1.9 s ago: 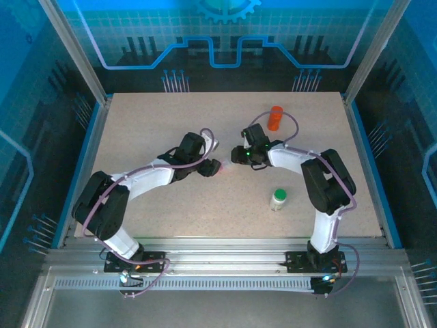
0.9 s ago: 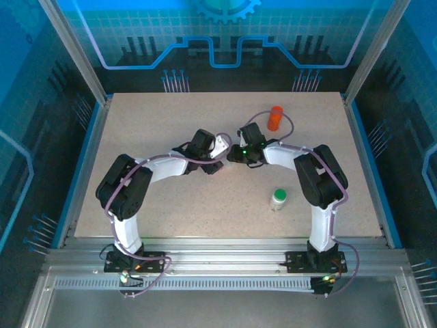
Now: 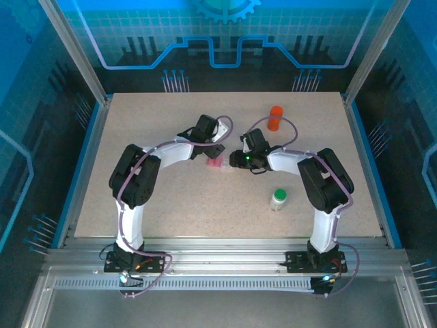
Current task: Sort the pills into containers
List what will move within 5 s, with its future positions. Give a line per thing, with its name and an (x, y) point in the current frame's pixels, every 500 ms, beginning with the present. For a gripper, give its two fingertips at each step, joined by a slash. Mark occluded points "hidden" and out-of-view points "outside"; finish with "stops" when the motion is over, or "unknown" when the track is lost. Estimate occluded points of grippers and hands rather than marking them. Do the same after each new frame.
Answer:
white pill bottle with green cap: (278, 200) (278, 200) (278, 200) (278, 200) (278, 200) (278, 200) (278, 200) hidden hidden (277, 186) (255, 158)
robot's left gripper: (204, 135)/(217, 148) (208, 138)/(222, 151) (191, 115)/(213, 124) (167, 157)/(189, 158) (173, 167)/(193, 167) (171, 167)/(191, 167) (172, 168)/(191, 167) (174, 169)/(193, 169) (176, 170)/(195, 169) (178, 170)/(197, 170) (194, 170)/(209, 175)
robot's right gripper: (232, 161)/(240, 162) (236, 162)/(244, 163) (246, 150)/(257, 149) (275, 170)/(296, 167) (277, 191)/(299, 194) (279, 184)/(302, 201) (277, 184)/(289, 205) (274, 191)/(282, 207) (278, 196)/(283, 207) (279, 182)/(287, 192) (254, 159)/(265, 153)

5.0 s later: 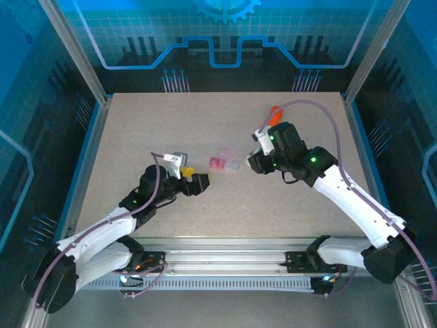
white pill bottle with green cap: (255, 158) (239, 180) (226, 193) (223, 192) (224, 191) (226, 188) (225, 180) (224, 166) (228, 159) (230, 158) (232, 158)
robot's left gripper: (194, 170)/(209, 175) (215, 187)/(220, 206) (229, 187)/(229, 210) (232, 191)/(233, 209) (232, 189)/(234, 206) (232, 189)/(234, 202) (227, 179)/(232, 192) (221, 168)/(229, 179) (228, 161)/(236, 171) (230, 160)/(238, 169) (231, 159)/(240, 168)
robot's right gripper: (253, 159)/(264, 153) (239, 187)/(237, 174) (230, 197)/(225, 184) (229, 198)/(224, 185) (228, 198)/(224, 185) (229, 198)/(225, 184) (240, 184)/(241, 153) (248, 143)/(264, 135) (236, 151)/(250, 151) (229, 150)/(241, 151) (232, 149)/(240, 149)

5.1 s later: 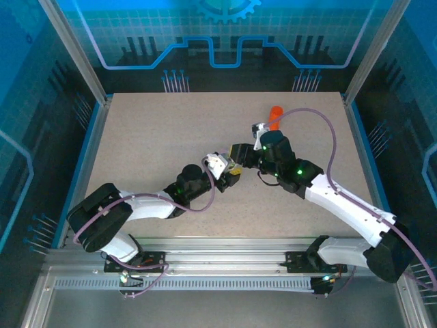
white pill bottle with green cap: (232, 158) (236, 161) (243, 165) (246, 167) (244, 162) (244, 162) (244, 164) (245, 166) stops
robot's left gripper: (232, 160)/(240, 169) (236, 165)/(244, 174) (241, 168)/(248, 178) (245, 173)/(251, 184) (241, 164)/(249, 174) (241, 163)/(249, 173) (241, 163)/(249, 173) (245, 168)/(252, 179) stops
robot's right gripper: (233, 149)/(240, 150) (239, 153)/(246, 153) (247, 152)/(255, 150) (259, 146)/(269, 144) (253, 155)/(266, 158) (244, 152)/(255, 156) (250, 152)/(251, 153) (251, 149)/(255, 151) (246, 155)/(258, 159) (246, 158)/(254, 160) (249, 158)/(256, 159)

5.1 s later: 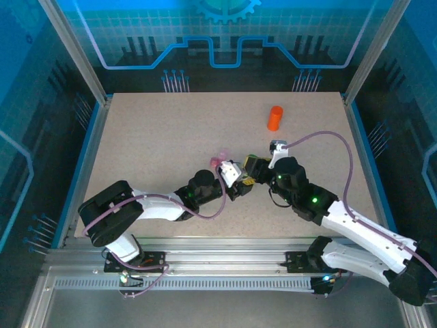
white pill bottle with green cap: (247, 167) (253, 176) (254, 176) (250, 169) (250, 166) (250, 165) (251, 166) (251, 167) (251, 166) (259, 178) (256, 169)
robot's left gripper: (246, 170)/(254, 180) (250, 177)/(256, 188) (249, 178)/(255, 189) (247, 169)/(255, 179) (248, 167)/(256, 177) (246, 165)/(254, 174) (252, 173)/(259, 184) (250, 168)/(258, 178) (250, 169)/(258, 178) (259, 179)/(264, 190) (254, 169)/(262, 179)
robot's right gripper: (250, 157)/(257, 158) (263, 151)/(271, 150) (269, 145)/(281, 145) (256, 162)/(267, 165) (253, 156)/(262, 160) (259, 153)/(259, 153) (256, 151)/(264, 155) (254, 158)/(264, 162) (257, 158)/(259, 159) (257, 149)/(258, 150) (261, 153)/(272, 157)

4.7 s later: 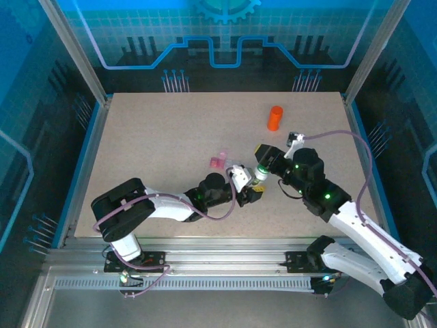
white pill bottle with green cap: (259, 176) (255, 165) (257, 163) (256, 165) (253, 163) (249, 162) (245, 162) (242, 162) (239, 159) (238, 156) (240, 160)
robot's left gripper: (257, 177)/(264, 187) (255, 166)/(263, 176) (256, 164)/(264, 174) (257, 165)/(264, 175) (259, 168)/(264, 178) (250, 164)/(255, 175) (251, 168)/(255, 178) (244, 171)/(249, 181) (238, 163)/(245, 173) (238, 159)/(245, 168) (239, 162)/(247, 172)
robot's right gripper: (258, 147)/(265, 151) (259, 154)/(270, 157) (255, 151)/(264, 153) (261, 147)/(261, 148) (264, 148)/(271, 151) (256, 153)/(268, 149) (245, 160)/(257, 155) (246, 161)/(257, 159) (248, 155)/(258, 156) (237, 146)/(249, 147) (238, 145)/(247, 147)

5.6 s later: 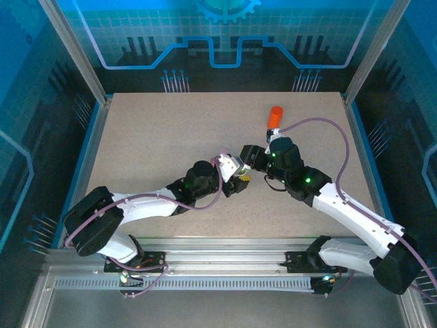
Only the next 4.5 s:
white pill bottle with green cap: (243, 164) (247, 167) (249, 163) (250, 164) (250, 165) (248, 163) (247, 161) (248, 161) (236, 159) (225, 161)
robot's left gripper: (242, 167)/(249, 177) (241, 171)/(248, 181) (246, 165)/(253, 175) (251, 167)/(258, 177) (246, 170)/(252, 182) (243, 166)/(250, 178) (243, 164)/(250, 175) (245, 162)/(252, 173) (231, 163)/(239, 173) (218, 169)/(226, 177)
robot's right gripper: (244, 149)/(252, 152) (251, 150)/(260, 150) (251, 145)/(259, 143) (242, 146)/(242, 146) (266, 140)/(281, 138) (272, 155)/(284, 156) (256, 152)/(267, 153) (257, 150)/(268, 151) (259, 154)/(272, 152) (254, 171)/(267, 162)

